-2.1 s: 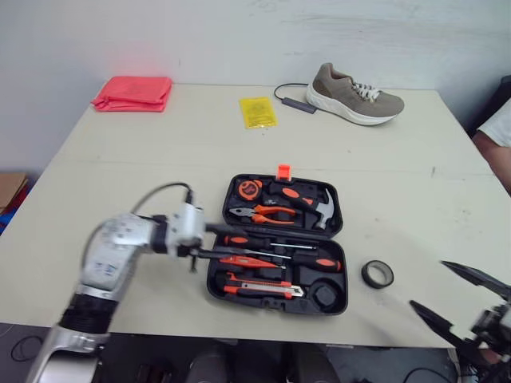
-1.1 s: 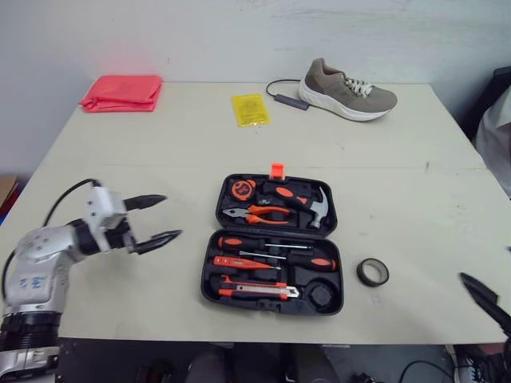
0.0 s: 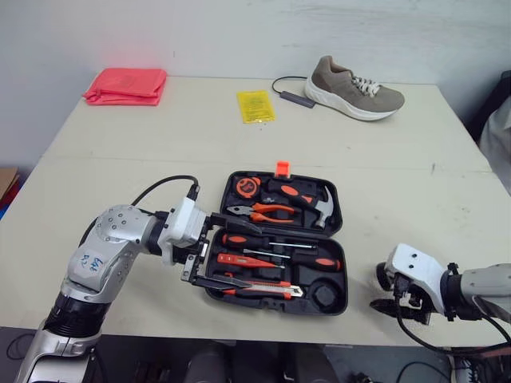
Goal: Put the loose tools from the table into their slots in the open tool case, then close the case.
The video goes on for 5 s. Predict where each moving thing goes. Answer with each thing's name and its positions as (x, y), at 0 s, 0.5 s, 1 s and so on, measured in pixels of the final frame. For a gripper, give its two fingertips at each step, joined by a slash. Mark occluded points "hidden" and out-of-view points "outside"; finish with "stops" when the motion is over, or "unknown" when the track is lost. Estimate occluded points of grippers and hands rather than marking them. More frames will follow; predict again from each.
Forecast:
black tape roll: (390, 276) (363, 277) (329, 289) (329, 292) (329, 294) (328, 294) (327, 294) (327, 294) (327, 292) (331, 283) (332, 278)
black tool case: (278, 243) (278, 243) (280, 243) (281, 243) (282, 243) (281, 243) (280, 243) (280, 243) (281, 241) (283, 235) (284, 231)
left gripper: (262, 231)/(252, 285) (262, 239)/(252, 292) (263, 246)/(249, 301) (259, 245)/(246, 299) (256, 244)/(244, 297) (252, 240)/(241, 291) (242, 227)/(243, 275) (221, 221)/(225, 241) (225, 220)/(225, 224) (234, 218)/(233, 223) (214, 204)/(218, 212)
right gripper: (369, 304)/(385, 272) (357, 294)/(359, 286) (323, 307)/(326, 298) (324, 311)/(326, 289) (325, 314)/(326, 279) (318, 310)/(319, 291) (325, 292)/(326, 286) (355, 265)/(356, 261) (347, 243)/(348, 239) (334, 230)/(335, 226) (345, 229)/(350, 219)

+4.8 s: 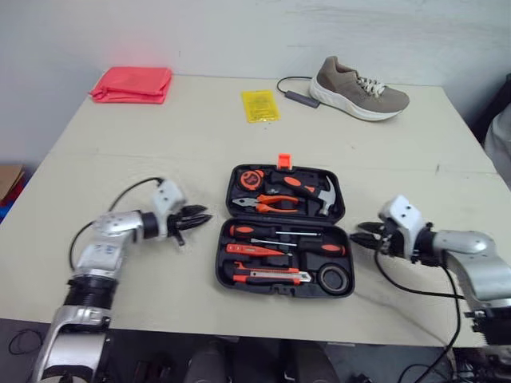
black tape roll: (333, 278) (331, 277) (329, 276) (328, 275) (335, 261) (337, 252) hidden hidden hidden hidden hidden
black tool case: (285, 231) (284, 230) (281, 229) (280, 229) (289, 208) (296, 210) (292, 233) (292, 237) (300, 232) (299, 226) (299, 219)
left gripper: (208, 207)/(213, 216) (225, 198)/(225, 205) (237, 193)/(232, 198) (234, 189)/(232, 195) (232, 168)/(236, 172) (230, 175)/(233, 180) (164, 192)/(175, 206) (232, 175)/(234, 178) (252, 192)/(254, 195) (261, 193)/(263, 197) (270, 194)/(271, 198)
right gripper: (349, 237)/(356, 225) (338, 218)/(342, 209) (329, 205)/(331, 199) (327, 202)/(330, 196) (340, 187)/(345, 181) (353, 197)/(360, 191) (382, 249)/(402, 229) (345, 296)/(347, 292) (335, 277)/(337, 273) (343, 255)/(345, 251) (350, 233)/(352, 229)

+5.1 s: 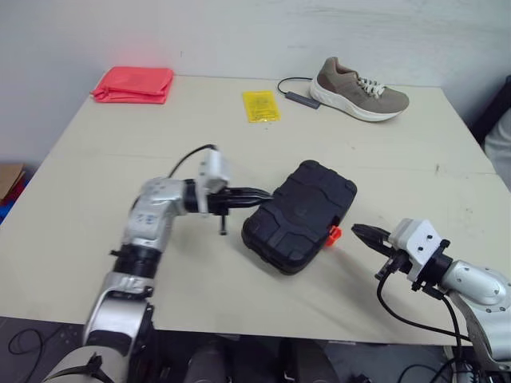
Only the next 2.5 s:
left gripper: (271, 195)/(273, 198) (310, 208)/(311, 212) (321, 212)/(322, 216) (316, 211)/(317, 214) stops
right gripper: (351, 229)/(354, 225) (343, 247)/(345, 243) (332, 247)/(334, 243) (322, 243)/(324, 239) (320, 234)/(322, 231) (318, 212)/(320, 208)

